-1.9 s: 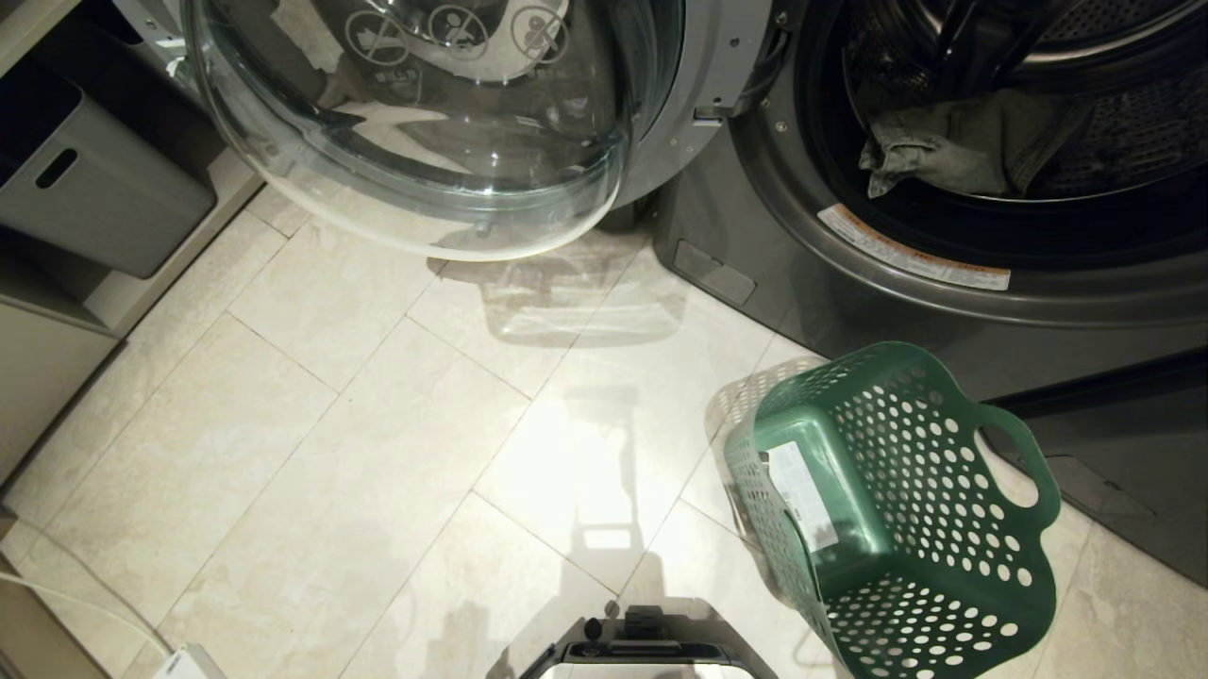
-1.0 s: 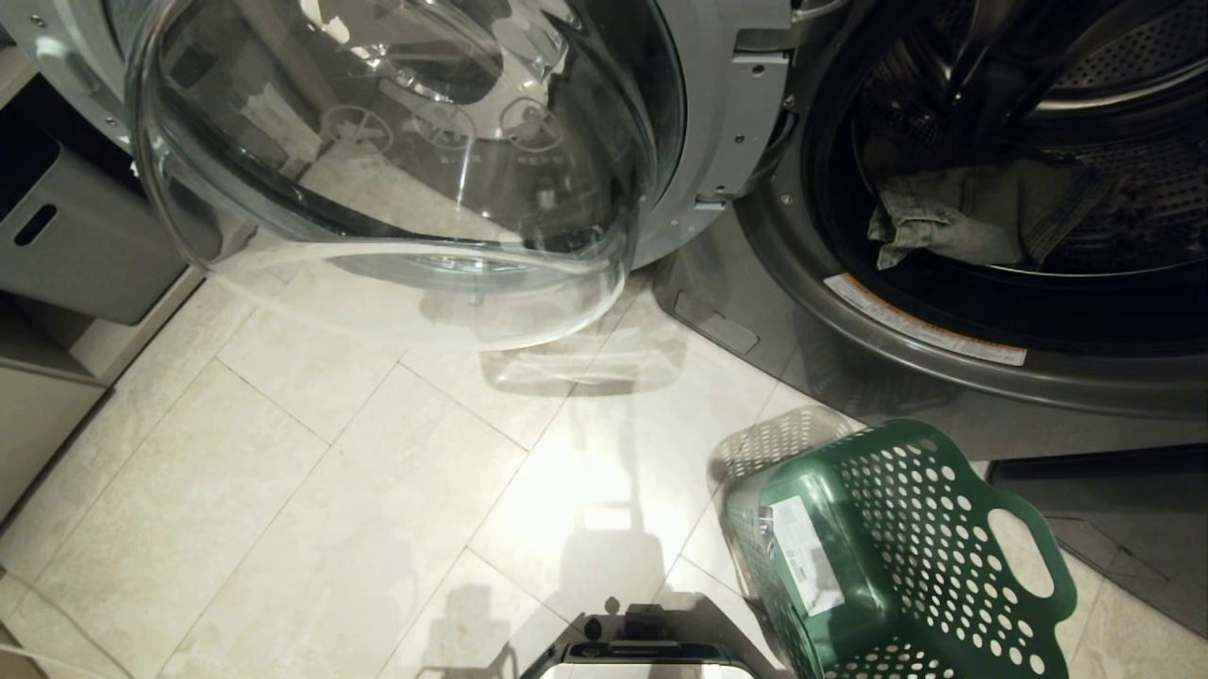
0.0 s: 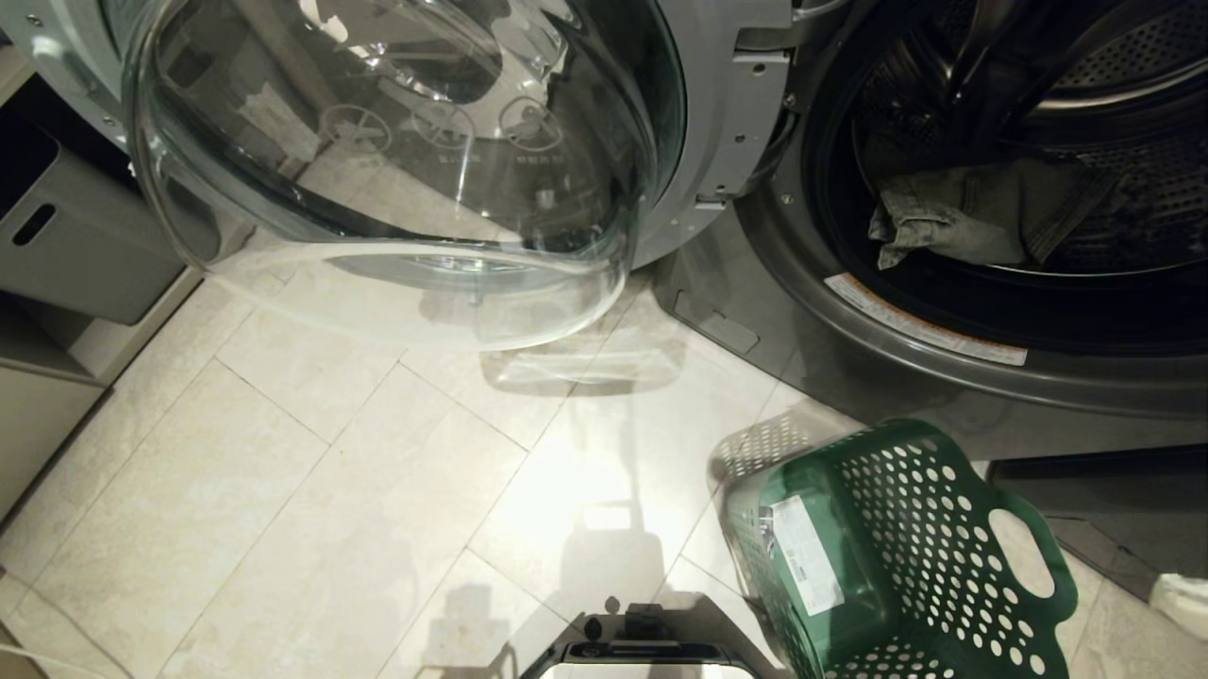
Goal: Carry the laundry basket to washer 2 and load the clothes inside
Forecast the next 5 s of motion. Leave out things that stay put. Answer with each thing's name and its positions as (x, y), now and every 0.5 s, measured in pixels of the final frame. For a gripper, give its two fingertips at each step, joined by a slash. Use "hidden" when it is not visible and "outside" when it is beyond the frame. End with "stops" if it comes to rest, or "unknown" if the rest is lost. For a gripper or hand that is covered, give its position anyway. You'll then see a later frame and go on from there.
robot's right gripper: (1165, 578)/(1168, 576) (1016, 454)/(1020, 453) (931, 374)/(934, 373) (909, 341)/(912, 340) (916, 305)/(920, 304) (902, 258)/(905, 257) (956, 217)/(960, 217) (974, 209)/(978, 209) (971, 289)/(975, 289) (955, 297)/(958, 297) (930, 277)/(933, 278)

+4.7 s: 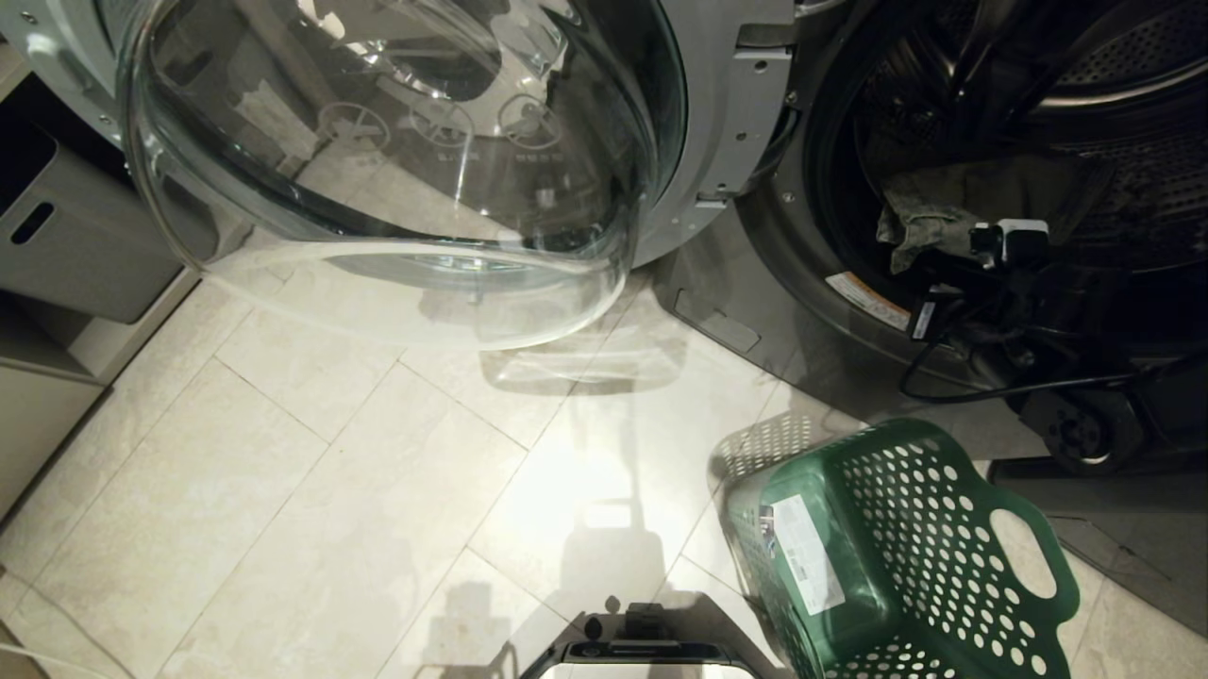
olive green garment: (985, 209) (984, 206) (982, 199) (977, 188) stops
robot's right gripper: (940, 290)/(944, 291) (930, 266)/(933, 266) (917, 232)/(920, 233) (946, 176)/(949, 176) (954, 163)/(957, 163) (990, 105)/(994, 106) (1015, 105)/(1019, 106) (1004, 189)/(1008, 190) (1004, 385)/(1007, 384) (1127, 628)/(1131, 626) outside

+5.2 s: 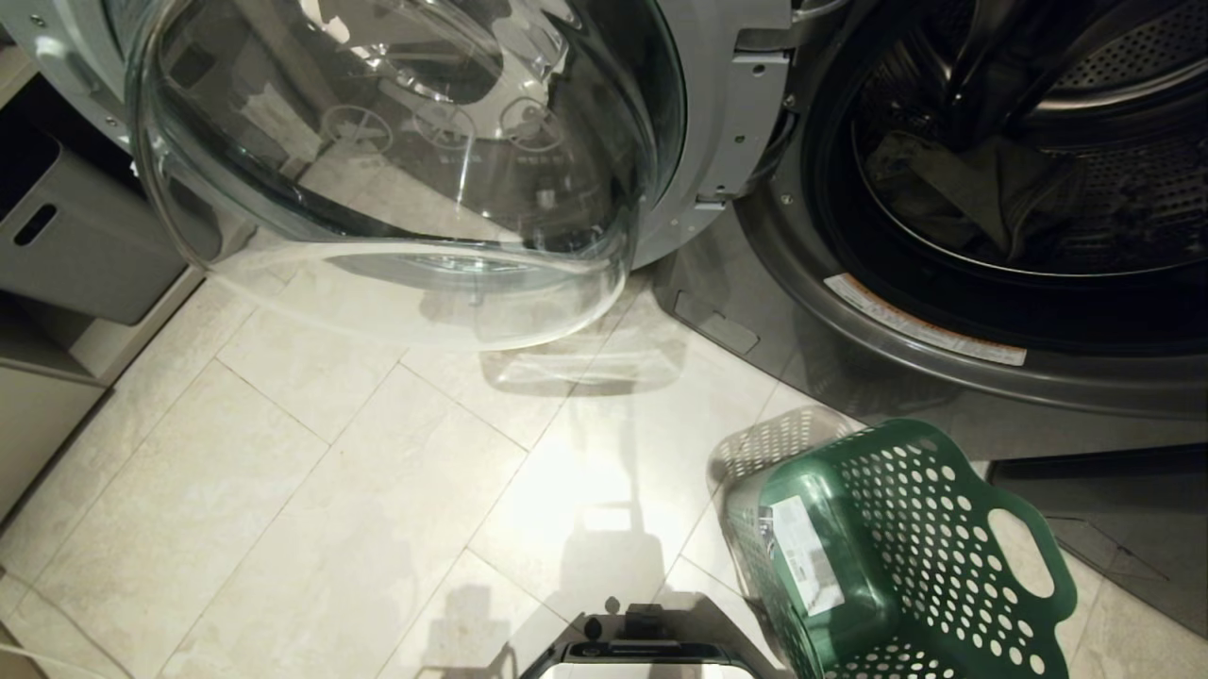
olive green garment: (972, 192) (963, 202) (953, 211) (931, 238) (901, 274) (869, 313) (848, 347) (848, 355) (848, 355) (793, 342) (690, 322)
round glass washer door: (396, 83) (403, 92) (411, 100) (435, 131) (466, 178) (488, 223) (506, 266) (511, 277) (511, 277) (446, 286) (301, 326)

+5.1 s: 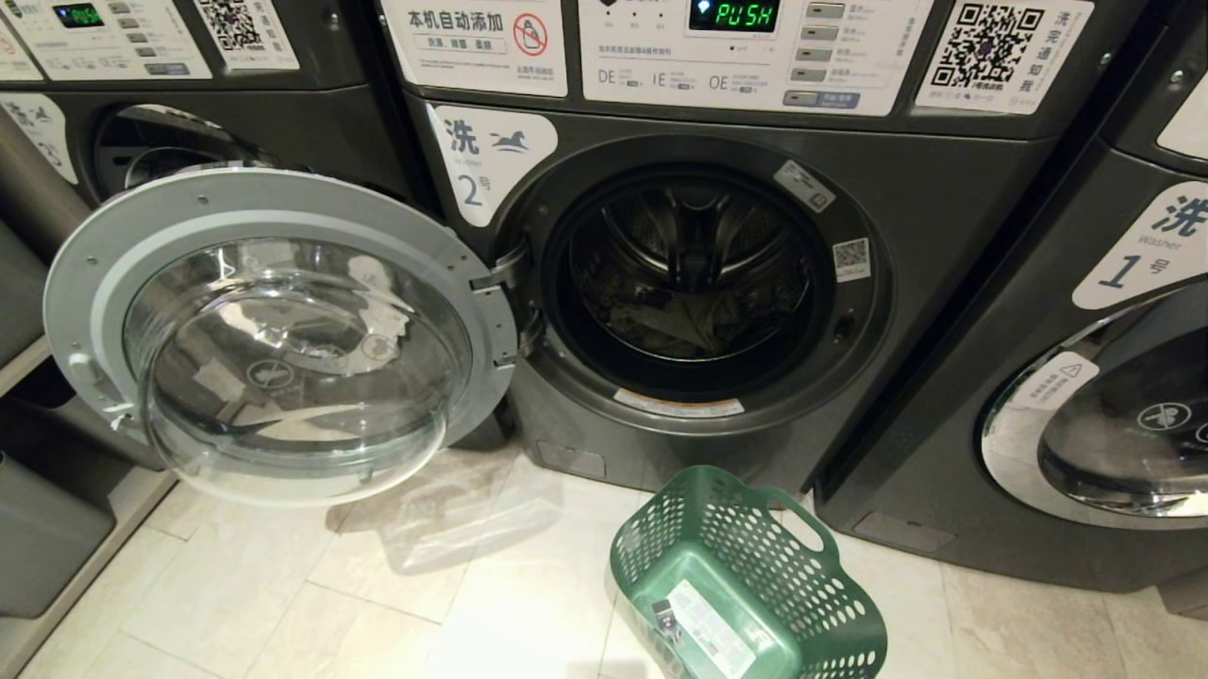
robot's left gripper: outside outside outside outside outside outside outside outside outside outside/(1, 228) outside

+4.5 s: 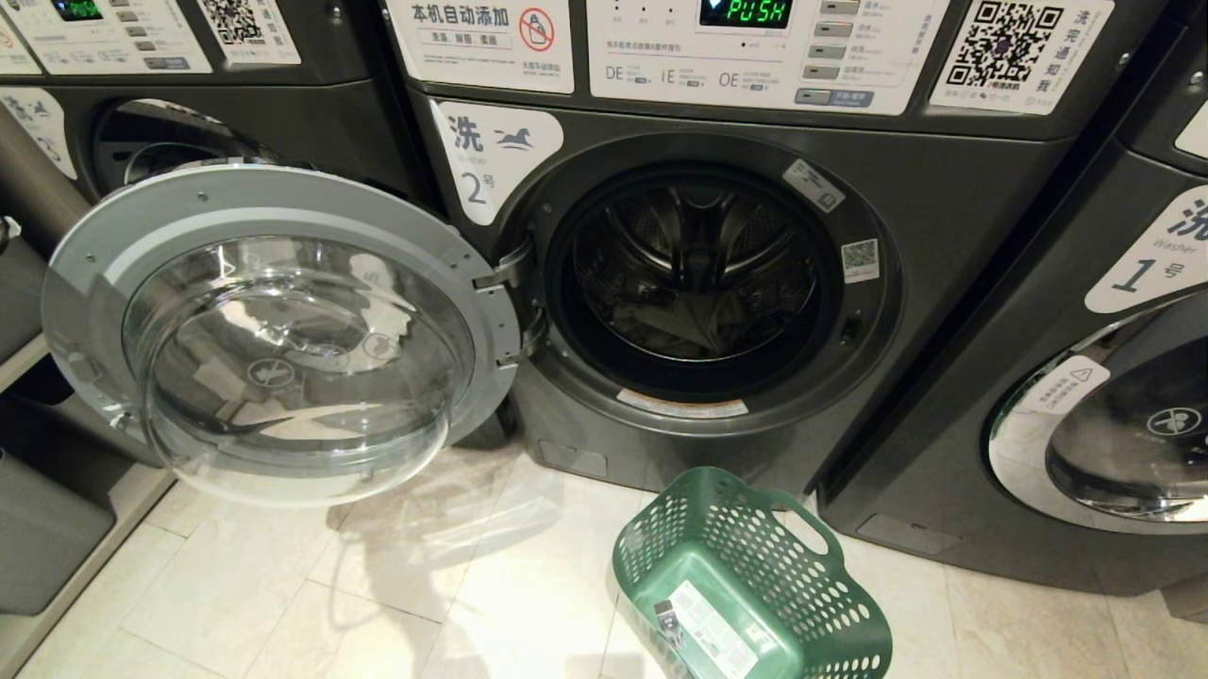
round glass washer door: (285, 334) (285, 334) (285, 334) (285, 334) (285, 336) (285, 343) (282, 354) (270, 382) (272, 414) (302, 444) (385, 465)
robot's left gripper: outside/(2, 231) outside (26, 239)/(29, 238) (45, 248)/(47, 247) (58, 270)/(61, 269) (76, 284)/(79, 282) (76, 292)/(79, 290) (64, 306)/(67, 304) (56, 331)/(59, 328) (78, 407)/(82, 404) (170, 473)/(173, 470)

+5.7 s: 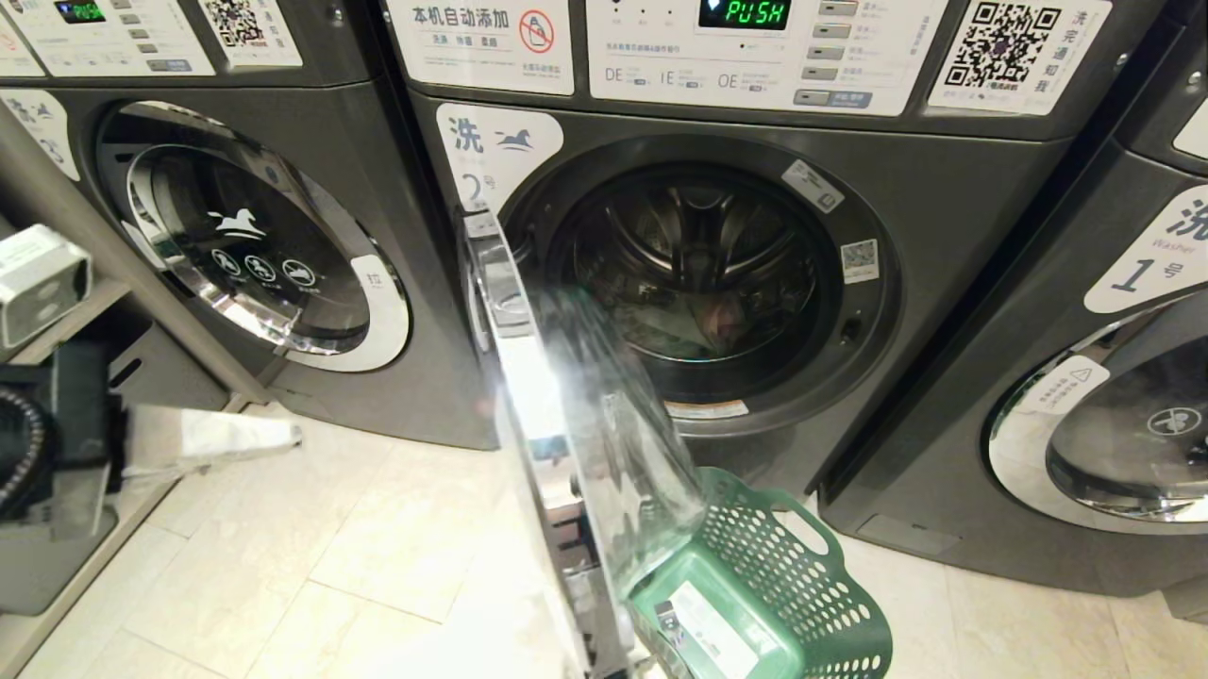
round glass washer door: (562, 455) (615, 419) (638, 405) (658, 393) (680, 363) (688, 331) (695, 298) (698, 285) stops
robot's left gripper: (299, 429)/(301, 426) (371, 398)/(374, 396) (400, 352)/(402, 350) (513, 291)/(515, 289) (613, 271)/(616, 270) (620, 289)/(622, 287) (614, 258)/(616, 256) (533, 212)/(536, 211) (390, 144)/(393, 141) (120, 205)/(123, 202) outside
robot's right gripper: outside outside outside (888, 491)/(886, 489) (805, 456)/(806, 454) (789, 452)/(792, 450) (819, 404)/(822, 403) (881, 392)/(884, 391) (874, 376)/(877, 375) (865, 368)/(868, 368) (873, 354)/(876, 354)

